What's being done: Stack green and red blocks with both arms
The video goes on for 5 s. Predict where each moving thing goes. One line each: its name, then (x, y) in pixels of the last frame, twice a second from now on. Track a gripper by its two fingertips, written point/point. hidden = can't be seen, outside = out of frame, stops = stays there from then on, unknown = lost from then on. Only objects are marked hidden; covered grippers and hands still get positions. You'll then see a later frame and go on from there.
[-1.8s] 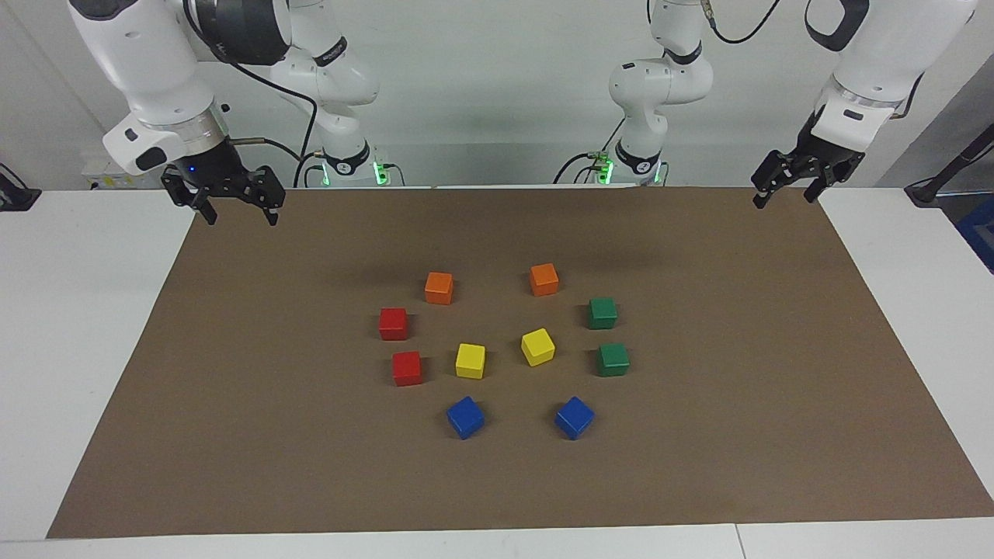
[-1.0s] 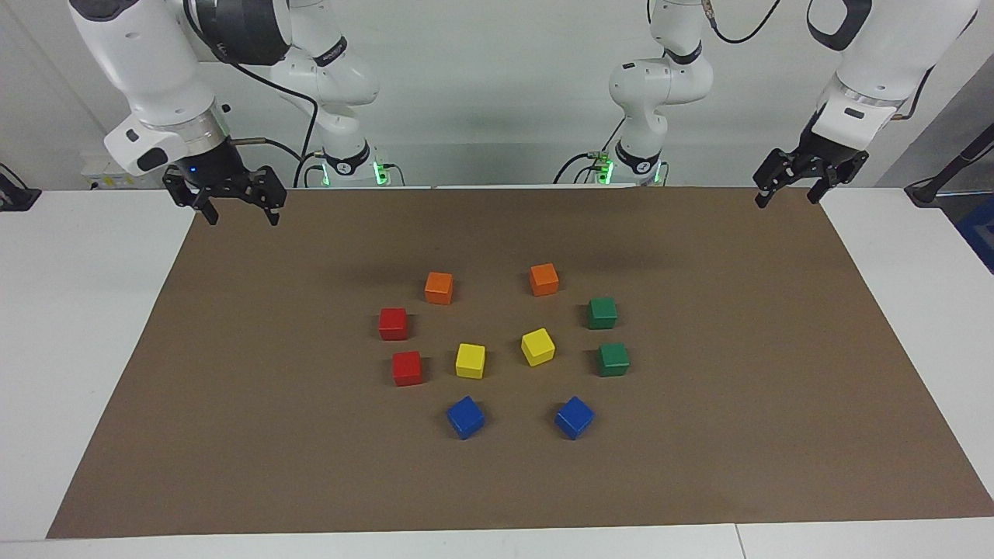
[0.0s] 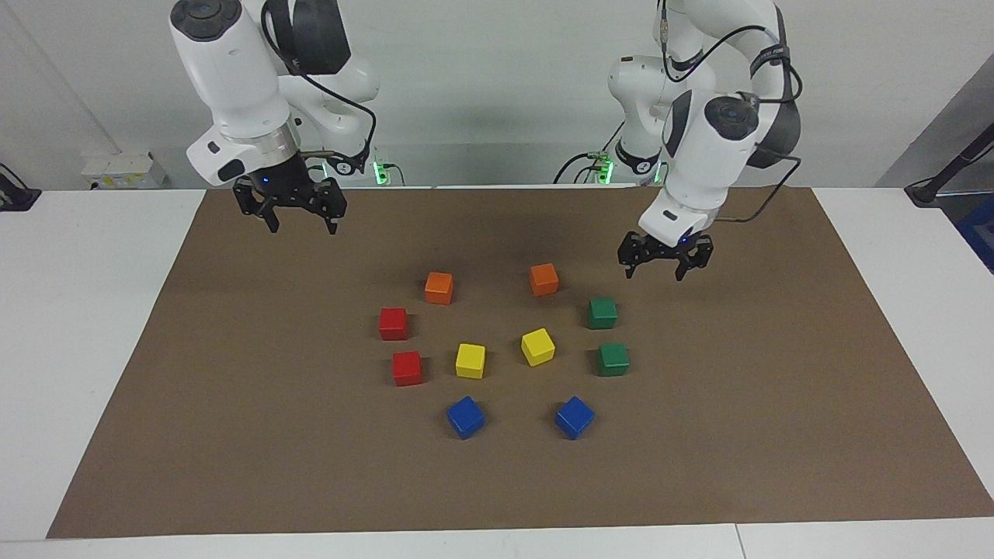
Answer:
red block: (393, 323) (393, 323) (393, 323) (393, 323) (393, 323) (393, 323) (386, 321) (293, 324) (244, 332) (246, 341) (251, 346)
green block: (603, 312) (603, 312) (603, 312) (603, 312) (606, 313) (659, 307) (751, 292) (775, 288) (766, 291) stops
robot's left gripper: (634, 275)/(679, 276) (599, 295)/(642, 296) (588, 308)/(629, 309) (578, 317)/(617, 318) (587, 320)/(610, 320) (644, 313)/(668, 311) (759, 292)/(782, 291) (758, 293)/(780, 292) (751, 296)/(773, 295) (751, 297)/(773, 297) (752, 295)/(791, 297)
robot's right gripper: (276, 228)/(329, 230) (315, 260)/(365, 261) (340, 299)/(387, 301) (363, 320)/(406, 322) (367, 326)/(410, 328) (370, 329)/(411, 331) (379, 328)/(403, 329) (269, 332)/(296, 330) (233, 339)/(260, 338) (240, 349)/(266, 347) (239, 350)/(265, 349)

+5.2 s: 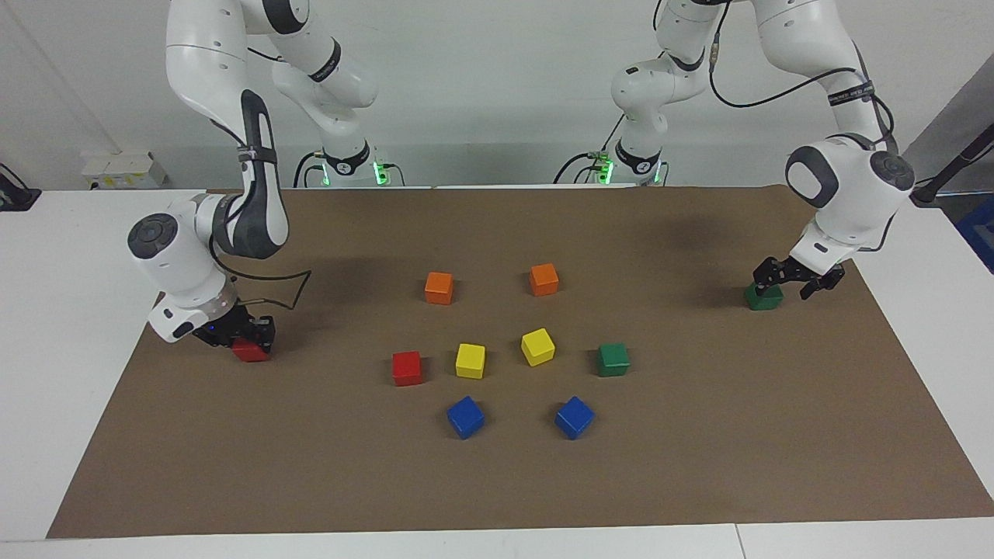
red block: (407, 368) (407, 368) (407, 368) (407, 368) (407, 368) (407, 368) (407, 368) (407, 368) (407, 368) (341, 355) (275, 342)
green block: (613, 359) (613, 359) (613, 359) (613, 359) (620, 356) (669, 335) (783, 287) (801, 278) (786, 275) (778, 280) (777, 281)
robot's left gripper: (761, 293)/(803, 296) (719, 309)/(766, 311) (632, 340)/(678, 342) (598, 363)/(642, 365) (595, 365)/(620, 367) (647, 343)/(673, 343) (762, 290)/(789, 291) (784, 283)/(808, 283) (769, 280)/(792, 280) (765, 285)/(788, 285) (763, 288)/(786, 288)
robot's right gripper: (240, 351)/(265, 349) (240, 353)/(266, 351) (233, 352)/(270, 350) (220, 340)/(266, 337) (256, 316)/(310, 313) (362, 335)/(413, 334) (380, 365)/(428, 368) (387, 376)/(431, 378) (392, 376)/(423, 378) (324, 362)/(353, 362) (222, 342)/(252, 341)

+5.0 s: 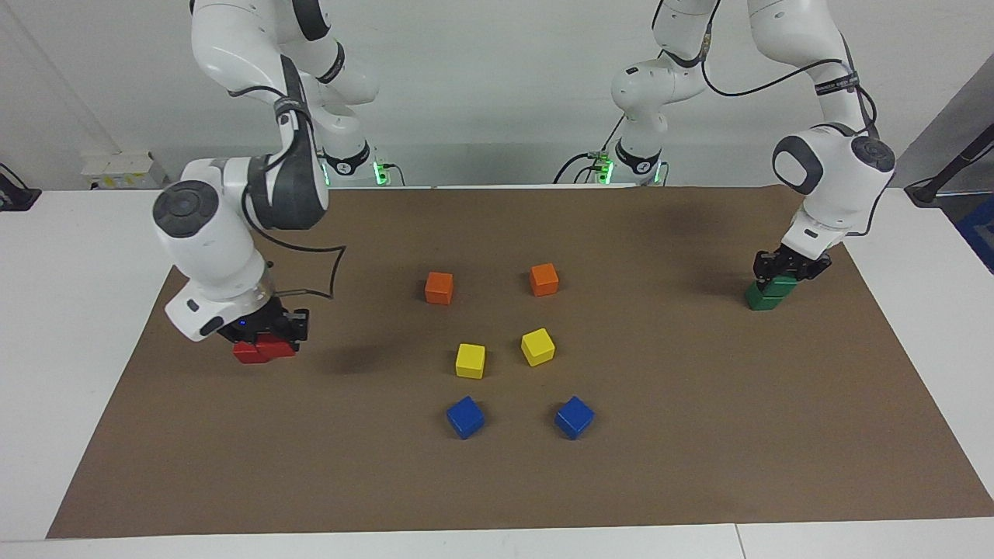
red block: (275, 342) (233, 340) (233, 338) (234, 336) stops
robot's left gripper: (763, 288)/(786, 288) (760, 288)/(792, 288) (774, 279)/(817, 280) (808, 262)/(854, 258) (792, 235)/(838, 227) (785, 208)/(832, 201) (778, 205)/(826, 198) (780, 206)/(828, 199) (783, 207)/(831, 201) stops
robot's right gripper: (222, 342)/(252, 341) (221, 348)/(250, 347) (220, 345)/(248, 344) (224, 344)/(252, 344) (229, 342)/(256, 341) (229, 344)/(257, 343) (230, 343)/(257, 343) (218, 340)/(265, 340) (215, 338)/(262, 337) (215, 297)/(267, 294) (228, 232)/(283, 229)

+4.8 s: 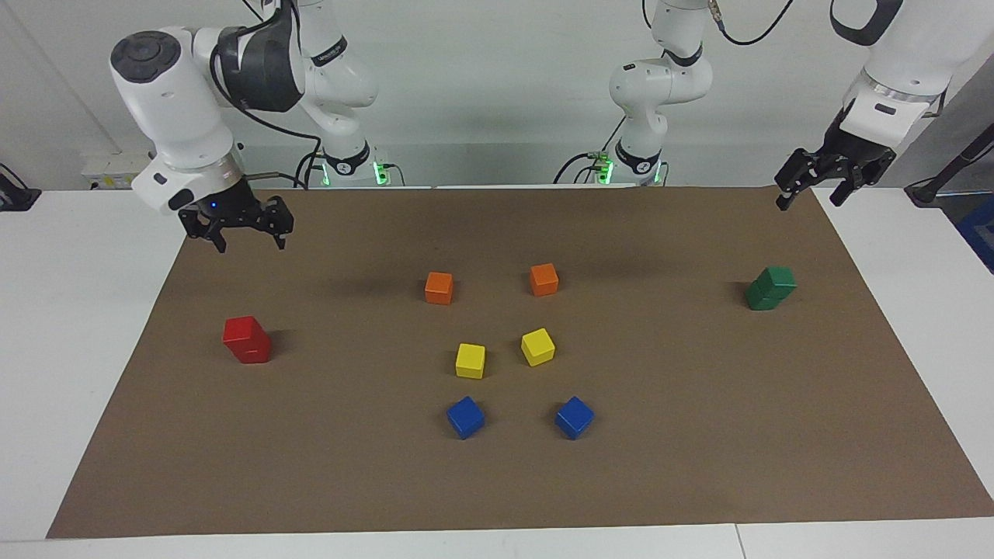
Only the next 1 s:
robot's right gripper: (225, 248)/(280, 246) (228, 223)/(284, 221) (233, 225)/(289, 221)

